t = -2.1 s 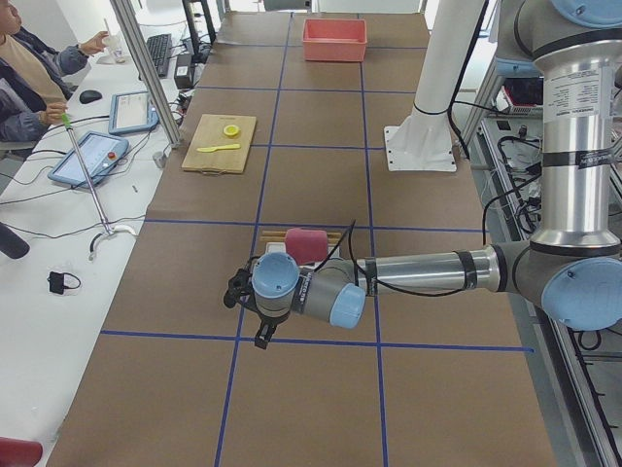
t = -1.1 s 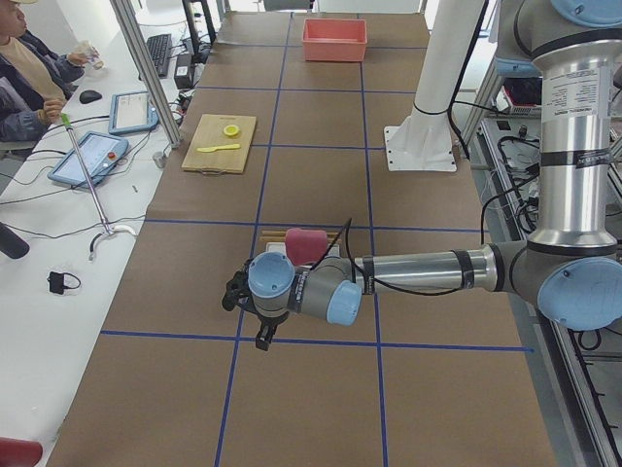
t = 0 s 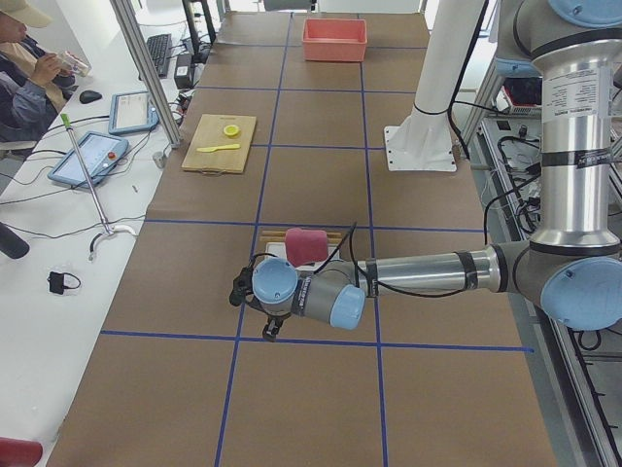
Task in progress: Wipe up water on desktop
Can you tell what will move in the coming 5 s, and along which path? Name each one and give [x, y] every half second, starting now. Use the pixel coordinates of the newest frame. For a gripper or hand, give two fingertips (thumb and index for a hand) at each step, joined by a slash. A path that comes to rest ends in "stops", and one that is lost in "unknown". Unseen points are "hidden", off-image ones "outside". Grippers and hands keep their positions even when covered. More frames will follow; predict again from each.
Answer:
pink cloth: [306, 245] [306, 245] [306, 245] [306, 246] [306, 247] [306, 247] [305, 246] [303, 230] [299, 191] [296, 154] [296, 130]
robot's left gripper: [275, 329]/[288, 298] [272, 329]/[286, 297] [270, 282]/[282, 254] [285, 249]/[289, 222] [299, 250]/[301, 226] [301, 244]/[302, 233] [302, 239]/[303, 233] [304, 234]/[304, 232] [304, 196]/[304, 194] [296, 133]/[296, 131] [297, 96]/[297, 95]
robot's right gripper: [315, 10]/[314, 2] [315, 11]/[314, 3] [316, 11]/[315, 5] [318, 12]/[316, 7] [319, 12]/[317, 7] [320, 13]/[318, 8] [322, 13]/[320, 9] [323, 14]/[321, 9] [323, 14]/[321, 9] [321, 16]/[316, 13] [322, 23]/[311, 23]

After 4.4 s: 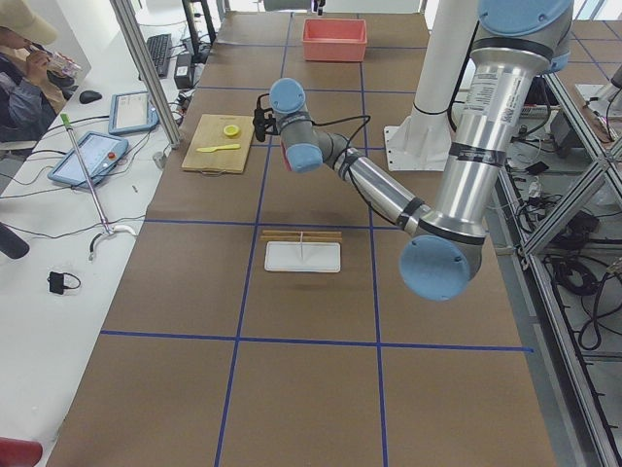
pink cloth: [295, 158] [296, 133] [297, 109] [297, 89] [296, 90] [294, 91] [294, 92] [294, 90] [297, 89] stops
robot's left gripper: [296, 141]/[296, 139] [297, 99]/[297, 98] [297, 82]/[297, 81] [295, 79]/[294, 78] [294, 83]/[294, 82] [294, 83]/[294, 82] [291, 82]/[291, 81] [293, 79]/[292, 78] [296, 78]/[296, 77] [299, 77]/[298, 76] [300, 75]/[299, 73]
robot's right gripper: [321, 15]/[317, 12] [322, 22]/[312, 21] [314, 36]/[301, 36] [311, 64]/[296, 63] [316, 78]/[301, 75] [317, 82]/[302, 79] [318, 84]/[303, 80] [316, 84]/[302, 80] [312, 84]/[301, 80] [306, 83]/[304, 82] [306, 83]/[305, 83]

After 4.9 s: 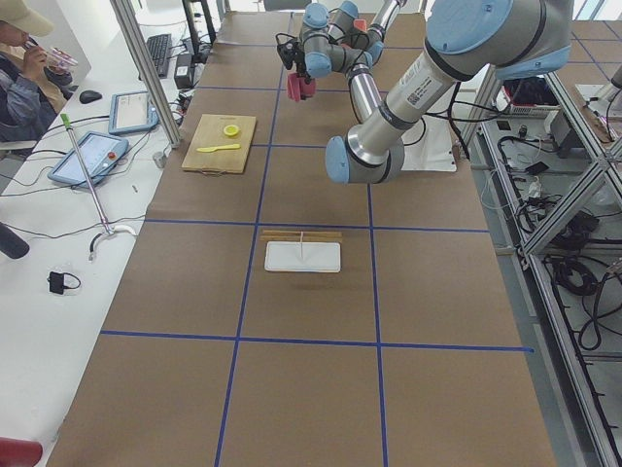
pink cloth: [300, 87] [305, 97] [311, 107] hidden hidden hidden [328, 94] [333, 113] [332, 109] [328, 95] [324, 77]
hand on the left: [41, 50]/[47, 52] [41, 49]/[47, 51] [42, 48]/[48, 50] [47, 51]/[54, 51] [53, 62]/[61, 62] [58, 78]/[64, 80] [63, 91]/[69, 94] [68, 96]/[74, 98] stops
hand on the right: [59, 72]/[66, 67] [60, 70]/[66, 65] [60, 69]/[66, 62] [61, 61]/[67, 55] [76, 50]/[82, 44] [102, 40]/[107, 33] [121, 33]/[126, 26] stops
robot's left gripper: [300, 76]/[299, 74] [301, 76]/[296, 66] [283, 84]/[272, 61] [260, 110]/[249, 85] [252, 126]/[238, 102] [250, 133]/[236, 108] [255, 132]/[243, 105] [254, 137]/[244, 110] [255, 152]/[247, 126] [258, 161]/[253, 135] [262, 161]/[256, 134]
robot's right gripper: [306, 83]/[305, 82] [307, 85]/[307, 85] [313, 100]/[313, 100] [332, 119]/[331, 119] [339, 112]/[339, 112] [332, 87]/[332, 87] [329, 87]/[329, 86] [332, 115]/[332, 114] [330, 114]/[330, 114] [328, 92]/[328, 91] [326, 74]/[326, 74]

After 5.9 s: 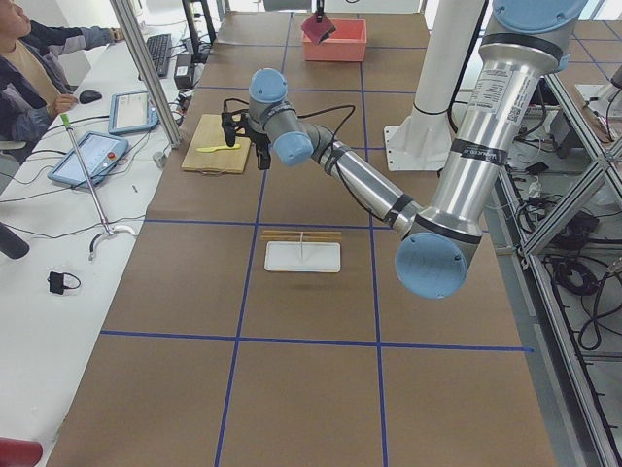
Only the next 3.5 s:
pink cloth: [318, 29] [327, 12] [330, 20] [332, 33] [332, 38] stops
hand on the right: [123, 37]/[127, 29] [123, 37]/[127, 29] [122, 37]/[127, 29] [121, 36]/[126, 28] [97, 61]/[103, 55] [73, 88]/[79, 84] stops
robot's left gripper: [261, 167]/[256, 140] [260, 171]/[255, 145] [263, 184]/[259, 157] [268, 239]/[274, 212] [269, 288]/[280, 259] [278, 315]/[292, 285] [284, 314]/[295, 282] [284, 314]/[294, 283]
robot's right gripper: [321, 23]/[321, 22] [329, 3]/[329, 3] [334, 5]/[333, 1] [330, 6]/outside [324, 5]/outside [315, 5]/outside stops

